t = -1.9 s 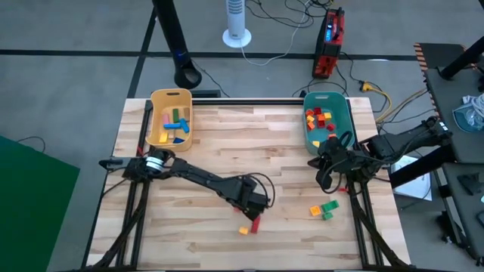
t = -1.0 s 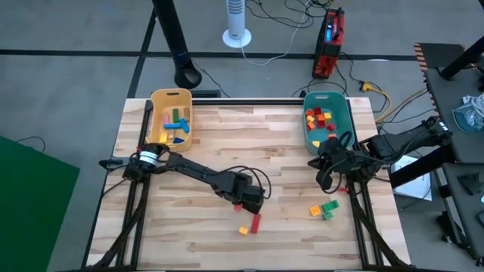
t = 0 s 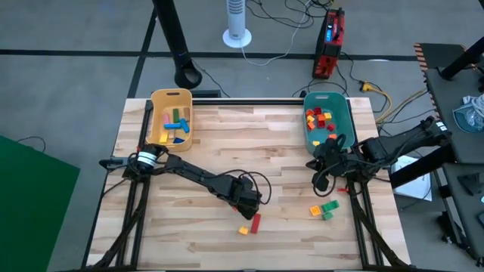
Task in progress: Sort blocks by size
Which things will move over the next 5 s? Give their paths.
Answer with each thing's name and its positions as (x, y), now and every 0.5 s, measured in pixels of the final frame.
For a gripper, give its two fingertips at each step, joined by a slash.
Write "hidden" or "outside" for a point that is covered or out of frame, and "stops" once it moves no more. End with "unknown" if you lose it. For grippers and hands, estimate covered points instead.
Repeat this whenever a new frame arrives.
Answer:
long coral block: (237, 204) (213, 167) (188, 130) (176, 116) (181, 137) (180, 138) (180, 138) hidden hidden hidden hidden
long red block: (256, 223) (256, 223) (256, 223) (256, 223) (256, 223) (256, 223) (255, 223) (254, 223) (253, 223) (251, 219) (249, 198)
left gripper: (234, 204)/(241, 207) (209, 166)/(217, 169) (184, 128)/(192, 131) (167, 105)/(179, 109) (163, 104)/(185, 111) (170, 113)/(190, 114) (184, 138)/(196, 121) (186, 141)/(198, 122) (189, 144)/(199, 124) (194, 148)/(203, 127) (208, 158)/(215, 139)
right gripper: (306, 165)/(315, 153) (303, 159)/(314, 147) (300, 153)/(312, 142) (297, 155)/(308, 141) (292, 168)/(299, 149) (280, 198)/(276, 182) (271, 213)/(261, 203) (266, 216)/(256, 208) (261, 220)/(251, 214) (257, 218)/(248, 215) (256, 200)/(250, 195)

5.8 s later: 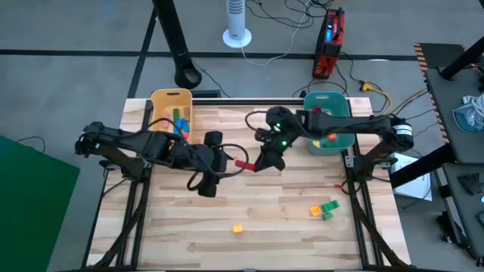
long red block: (245, 165) (242, 166) (240, 166) (232, 164) (206, 152) (180, 141) hidden (169, 138) (169, 138) hidden hidden
left gripper: (229, 175)/(234, 159) (232, 173)/(236, 160) (236, 171)/(237, 162) (233, 166)/(234, 161) (204, 150)/(209, 148) (176, 133)/(184, 134) (174, 141)/(180, 135) (189, 164)/(193, 148) (202, 167)/(197, 153) (199, 162)/(192, 148) (198, 159)/(190, 146)
right gripper: (254, 171)/(254, 165) (251, 170)/(251, 165) (247, 170)/(247, 165) (244, 169)/(244, 164) (244, 164)/(244, 159) (243, 158)/(243, 154) (249, 186)/(245, 178) (249, 220)/(243, 206) (241, 232)/(234, 220) stops

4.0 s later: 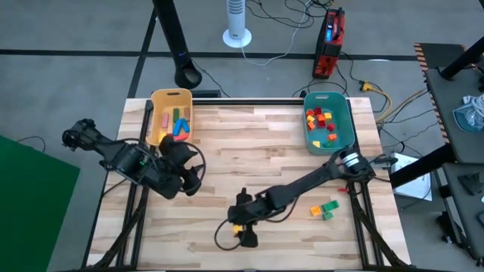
small yellow block: (237, 228) hidden hidden hidden hidden hidden hidden (318, 119) hidden (318, 125) (318, 125)
left gripper: (202, 167)/(197, 153) (199, 162)/(192, 148) (198, 159)/(190, 146) (200, 158)/(192, 145) (202, 157)/(195, 144) (204, 156)/(197, 144) (206, 155)/(199, 144) (207, 147)/(199, 137) (207, 151)/(200, 140) (210, 153)/(203, 139) (213, 156)/(207, 142)
right gripper: (241, 232)/(234, 220) (240, 232)/(234, 221) (239, 231)/(235, 223) (239, 227)/(236, 220) (256, 199)/(253, 193) (284, 156)/(281, 150) (310, 116)/(308, 110) (320, 121)/(316, 112) (310, 133)/(307, 119) (312, 199)/(308, 185) (315, 207)/(310, 194)

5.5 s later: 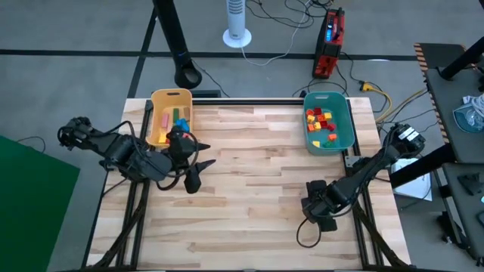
long green brick: hidden hidden (330, 206) (330, 206) (330, 206) (330, 206) hidden (330, 206) hidden hidden (263, 175)
left gripper: (216, 160)/(211, 146) (218, 161)/(213, 147) (219, 158)/(214, 144) (220, 154)/(214, 140) (219, 151)/(213, 138) (219, 151)/(213, 138) (220, 152)/(214, 138) (221, 155)/(216, 140) (222, 156)/(216, 141) (220, 170)/(219, 155) (223, 185)/(226, 168)
right gripper: (318, 215)/(312, 203) (317, 213)/(313, 206) (299, 173)/(296, 165) (311, 134)/(309, 125) (319, 130)/(316, 119) (327, 196)/(319, 184) (331, 208)/(322, 196) (331, 210)/(324, 200) (328, 208)/(324, 201) (299, 195)/(297, 189) (266, 177)/(266, 172)

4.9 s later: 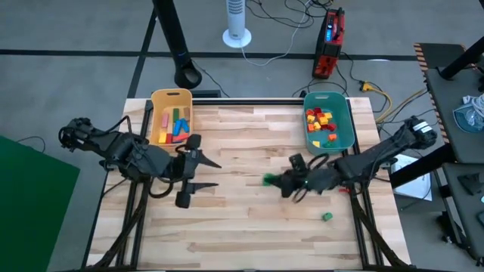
long green brick: (268, 180) (251, 170) (247, 168) (239, 156) (224, 137) (207, 131) (189, 128) (182, 128) (181, 130) hidden hidden
left gripper: (219, 184)/(222, 168) (237, 186)/(239, 167) (248, 180)/(249, 161) (242, 163)/(242, 148) (228, 141)/(227, 132) (204, 131)/(208, 126) (179, 123)/(189, 123) (186, 131)/(185, 122) (198, 147)/(190, 131) (202, 154)/(196, 137) (210, 156)/(204, 139)
right gripper: (271, 183)/(271, 178) (255, 170)/(256, 166) (252, 167)/(253, 164) (249, 157)/(250, 154) (245, 143)/(245, 140) (246, 147)/(245, 144) (248, 157)/(248, 154) (283, 190)/(279, 184) (320, 216)/(313, 206) (330, 220)/(322, 211) (330, 219)/(324, 212)

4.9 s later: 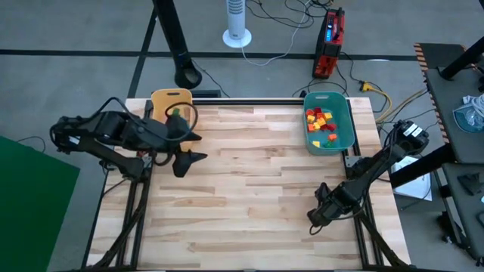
left gripper: (208, 156)/(203, 138) (218, 159)/(211, 141) (229, 156)/(221, 139) (238, 151)/(227, 137) (241, 150)/(230, 136) (234, 150)/(225, 136) (197, 154)/(197, 135) (160, 157)/(169, 134) (167, 162)/(170, 140) (176, 171)/(178, 151) (186, 184)/(190, 165)
right gripper: (330, 219)/(324, 212) (330, 218)/(324, 212) (313, 192)/(309, 186) (293, 138)/(291, 131) (305, 115)/(304, 107) (272, 123)/(279, 112) (304, 131)/(307, 117) (337, 138)/(334, 122) (325, 145)/(322, 129) (316, 150)/(314, 135) (309, 155)/(308, 140)

